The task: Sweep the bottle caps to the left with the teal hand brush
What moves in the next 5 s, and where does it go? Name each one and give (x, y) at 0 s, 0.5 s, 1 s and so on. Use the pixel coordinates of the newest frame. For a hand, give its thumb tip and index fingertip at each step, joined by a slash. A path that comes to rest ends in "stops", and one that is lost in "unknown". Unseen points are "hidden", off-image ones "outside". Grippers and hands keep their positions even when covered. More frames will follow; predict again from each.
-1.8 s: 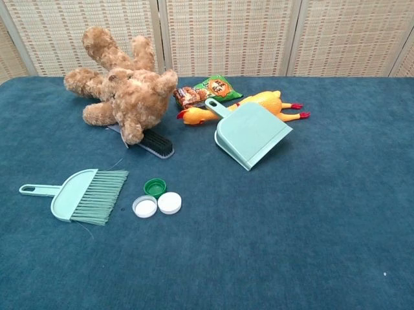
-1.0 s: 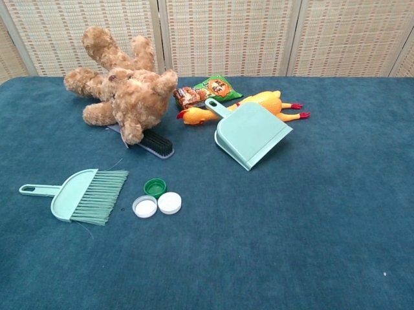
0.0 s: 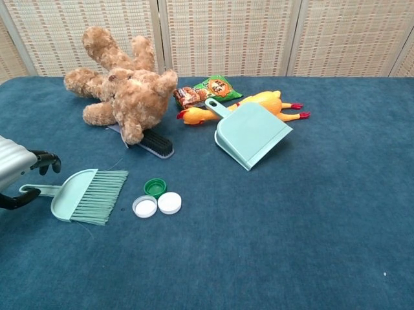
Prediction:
teal hand brush: (80, 196) (80, 196) (80, 195) (78, 188) (74, 179) (85, 171) (136, 177) (168, 184) (166, 183) (133, 172) (100, 158)
translucent bottle cap: (145, 207) (145, 207) (145, 207) (145, 207) (145, 207) (145, 207) hidden hidden hidden hidden (94, 197)
five-fingered robot hand: (39, 191)/(57, 171) (39, 196)/(57, 177) (39, 198)/(55, 181) (38, 189)/(50, 176) (31, 175)/(43, 161) (42, 157)/(56, 143) (91, 148)/(105, 135) (122, 149)/(127, 137) (125, 150)/(120, 138) (102, 140)/(96, 131) (67, 129)/(63, 121)

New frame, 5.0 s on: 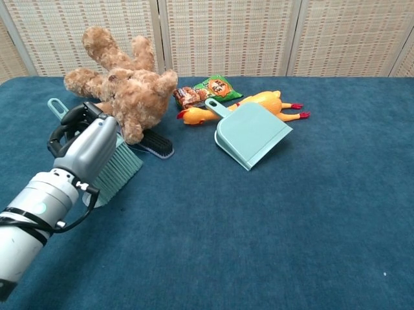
teal hand brush: (100, 158) (41, 136) (10, 108) (55, 116) (87, 171) (85, 177) (62, 156) (31, 130) (28, 122) (65, 157) (78, 191)
translucent bottle cap: (94, 197) (87, 194) (87, 194) (87, 194) hidden hidden hidden (48, 169) stops
five-fingered robot hand: (67, 129)/(63, 121) (13, 109)/(10, 103) (0, 87)/(0, 77) (9, 79)/(0, 68) (45, 141)/(32, 126) (46, 149)/(36, 137) (28, 131)/(22, 121) (7, 108)/(5, 97) (0, 95)/(0, 82) (25, 121)/(38, 111) (31, 169)/(43, 158)

